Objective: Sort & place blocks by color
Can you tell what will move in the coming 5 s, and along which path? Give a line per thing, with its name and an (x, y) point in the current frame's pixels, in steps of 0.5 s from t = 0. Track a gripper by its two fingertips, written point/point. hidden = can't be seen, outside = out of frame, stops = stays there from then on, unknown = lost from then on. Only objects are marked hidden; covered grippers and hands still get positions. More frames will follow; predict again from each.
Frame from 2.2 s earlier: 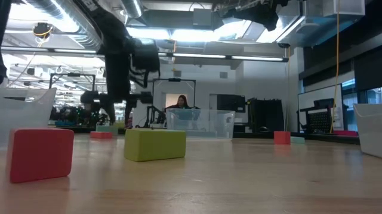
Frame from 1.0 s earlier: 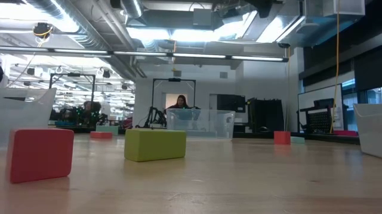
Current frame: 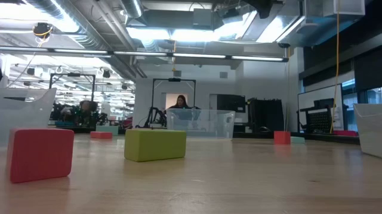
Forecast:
robot's left gripper: outside outside outside outside outside outside outside outside outside outside (191, 26)/(201, 10)
robot's right gripper: outside outside/(230, 1) outside/(230, 2) outside/(230, 2) outside/(230, 2) outside/(230, 2) outside/(230, 2) outside/(230, 2) outside/(230, 2) outside/(238, 0) outside

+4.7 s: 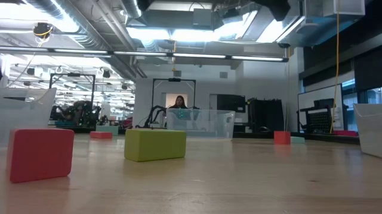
olive green rectangular block: (155, 144) (155, 144) (155, 144) (155, 144) (155, 90) (156, 7) hidden hidden hidden hidden hidden
robot's left gripper: outside (184, 47)/(198, 27) (159, 114)/(188, 102) (150, 153)/(180, 154) (157, 133)/(166, 133) outside outside outside outside outside outside

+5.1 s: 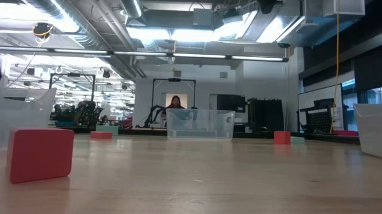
robot's right gripper: outside outside outside/(237, 3) outside/(238, 5) outside/(237, 5) outside outside outside stops

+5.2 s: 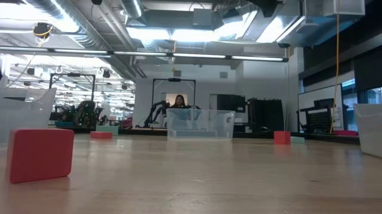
robot's left gripper: outside outside outside outside outside outside outside outside outside (128, 1)/outside (125, 3)/outside
robot's right gripper: outside outside outside outside outside outside outside (237, 18)/(246, 40) (239, 47)/(251, 63) (246, 63)/(262, 77) (255, 104)/(273, 111)

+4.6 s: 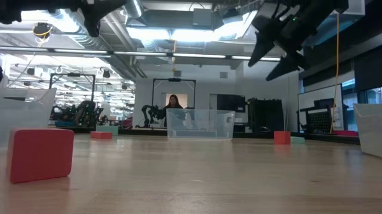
red cube block: (282, 137) (282, 137) (282, 137) (283, 137) (260, 97) (248, 80) (236, 62) (229, 36) (222, 10) hidden hidden
robot's left gripper: (126, 0)/outside (125, 4)/outside (125, 4)/outside (124, 3)/outside outside outside outside outside outside outside outside
robot's right gripper: (249, 68)/(266, 81) (259, 114)/(277, 119) (272, 138)/(287, 137) (280, 138)/(286, 138) (256, 96)/(261, 99) (240, 73)/(244, 78) (232, 61)/(235, 67) (222, 32)/(223, 42) (219, 3)/(218, 16) outside outside

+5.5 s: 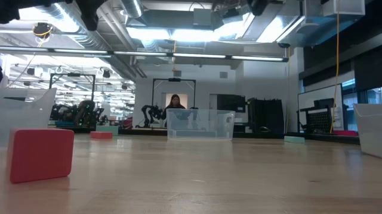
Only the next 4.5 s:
robot's left gripper: outside outside outside outside outside outside outside outside outside (120, 8)/outside
robot's right gripper: outside outside outside outside outside outside outside outside/(323, 27) outside outside

